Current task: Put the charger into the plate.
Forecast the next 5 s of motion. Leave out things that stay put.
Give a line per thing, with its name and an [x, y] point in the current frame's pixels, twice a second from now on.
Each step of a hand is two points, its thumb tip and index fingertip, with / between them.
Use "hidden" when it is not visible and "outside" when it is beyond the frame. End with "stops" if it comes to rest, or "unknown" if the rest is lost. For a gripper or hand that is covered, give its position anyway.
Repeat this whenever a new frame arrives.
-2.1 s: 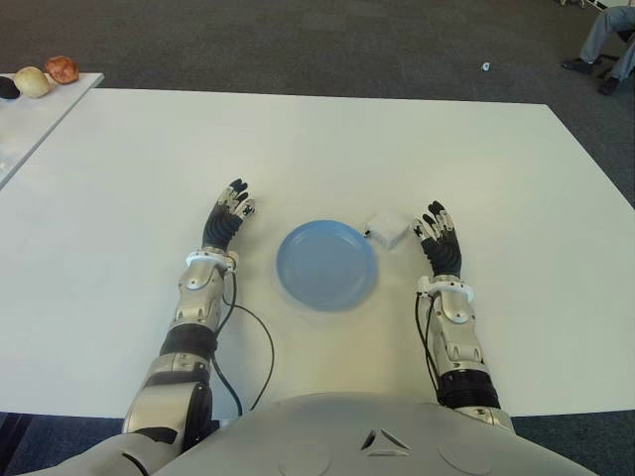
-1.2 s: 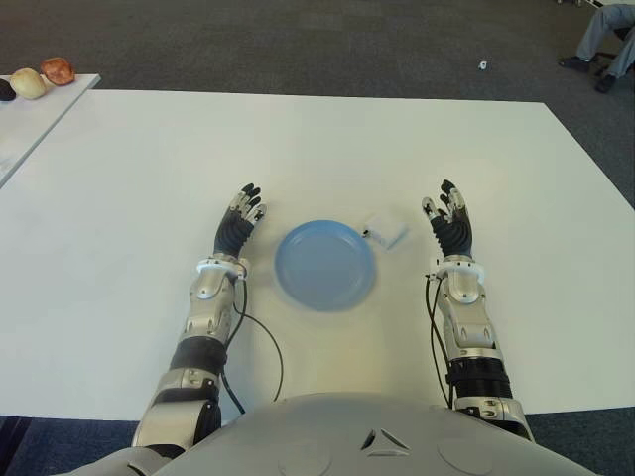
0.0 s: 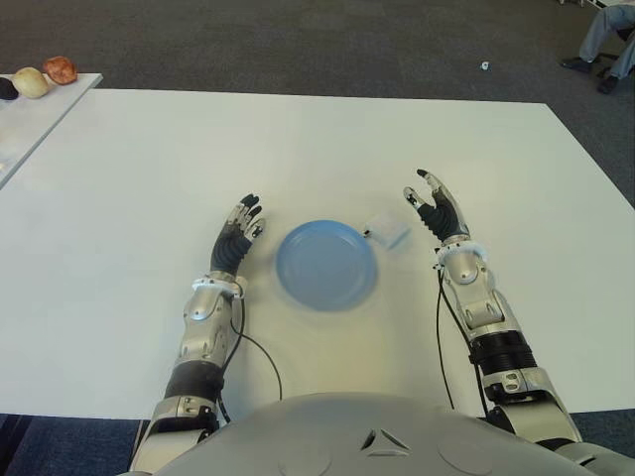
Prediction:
white charger: [387, 229] [386, 229] [383, 229] [379, 229] [377, 230] [376, 230] [375, 230] [382, 239] [394, 256] [403, 258] [411, 259]
right robot hand: [406, 188]/[418, 171] [390, 209]/[400, 191] [382, 222]/[392, 203] [377, 223]/[390, 204] [375, 224]/[389, 204] [373, 224]/[389, 203] [371, 225]/[388, 203] [378, 235]/[393, 212] [387, 251]/[402, 219] [397, 254]/[413, 220] [406, 255]/[423, 220]

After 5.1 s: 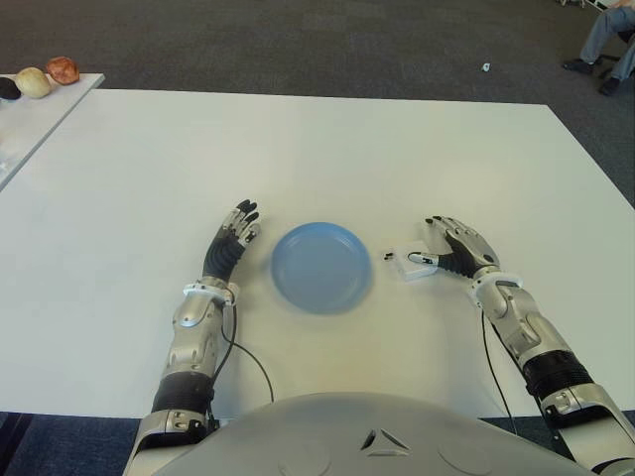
right robot hand: [409, 256]/[426, 220] [410, 255]/[428, 219] [415, 246]/[431, 218] [414, 235]/[426, 209] [402, 232]/[411, 200] [391, 241]/[397, 207] [383, 248]/[389, 215] [382, 256]/[389, 224] [383, 257]/[391, 225] stops

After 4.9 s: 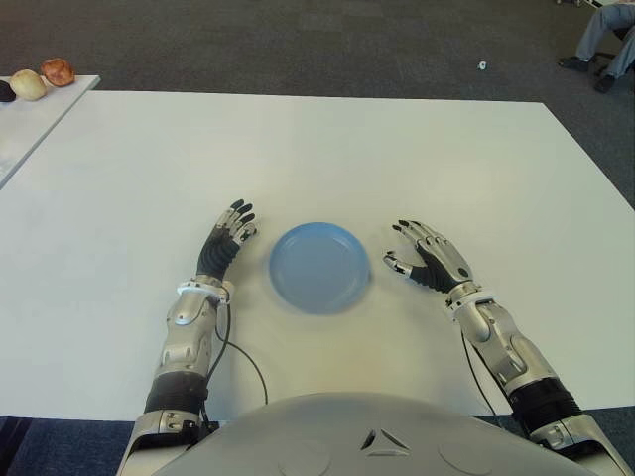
white charger: [416, 259] [416, 259] [416, 259] [416, 259] [416, 259] [416, 259] [416, 259] [415, 260] [412, 267] [407, 271] [405, 273]
right robot hand: [384, 258]/[393, 226] [387, 259]/[396, 228] [389, 259]/[400, 226] [391, 257]/[403, 223] [393, 257]/[405, 220] [392, 261]/[404, 220] [392, 265]/[404, 222] [393, 271]/[402, 229] [387, 282]/[391, 244] [384, 283]/[384, 248] [384, 283]/[380, 251]

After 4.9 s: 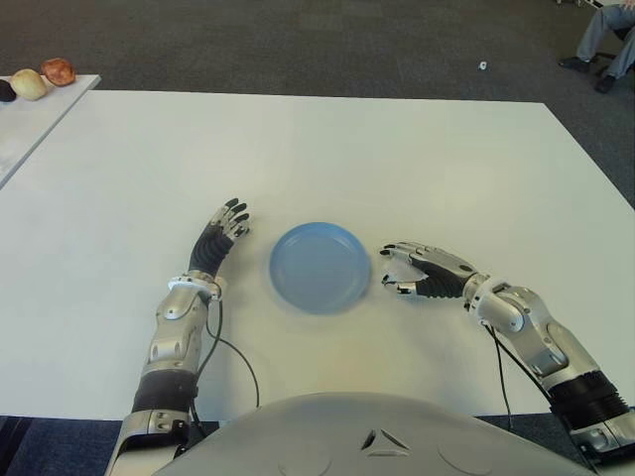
right robot hand: [384, 284]/[380, 252] [385, 279]/[380, 248] [388, 274]/[385, 241] [392, 269]/[392, 232] [390, 270]/[393, 232] [389, 270]/[392, 232] [388, 271]/[390, 233] [387, 275]/[388, 236] [388, 278]/[387, 238] [390, 280]/[388, 241] [390, 283]/[388, 244]

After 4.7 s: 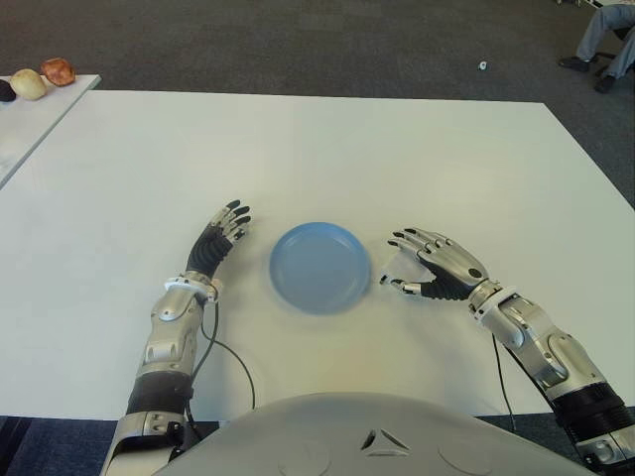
white charger: [405, 273] [404, 273] [404, 273] [403, 272] [402, 272] [402, 272] [404, 270] [406, 267] [407, 268] [409, 270] [420, 257]
right robot hand: [391, 282]/[388, 242] [390, 284]/[388, 245] [389, 287]/[388, 248] [387, 288]/[387, 249] [384, 287]/[386, 248] [383, 288]/[385, 249] [382, 290]/[392, 249] [383, 292]/[398, 249] [384, 293]/[399, 250] [386, 295]/[401, 252] [396, 283]/[412, 239]

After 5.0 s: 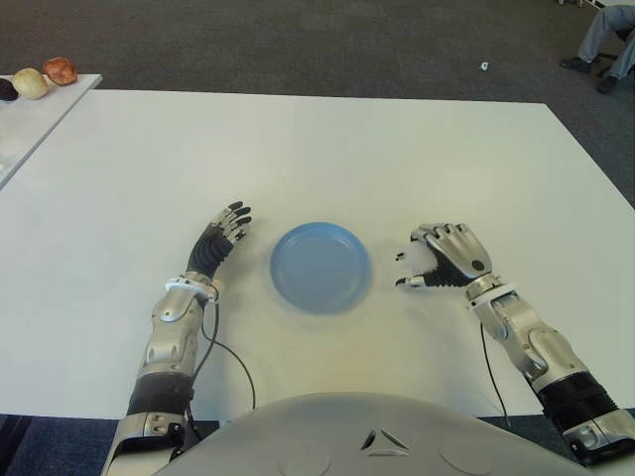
white charger: [420, 257] [411, 234] [403, 210] [372, 201] [340, 208] [330, 208] [329, 214] [327, 226] [318, 241] [310, 257] [307, 264]
left robot hand: [244, 233]/[241, 202] [246, 233]/[243, 202] [247, 232]/[245, 202] [251, 229]/[246, 201] [251, 231]/[247, 199] [252, 229]/[248, 199] [255, 226]/[247, 198] [257, 226]/[248, 199] [258, 228]/[251, 201] stops
right robot hand: [396, 283]/[412, 239] [385, 262]/[403, 215] [374, 241]/[394, 191] [344, 231]/[364, 183] [314, 234]/[334, 192] [304, 235]/[324, 193] [303, 240]/[317, 190] [309, 239]/[314, 180] [314, 224]/[321, 166] [318, 208]/[329, 152] [340, 194]/[360, 143]

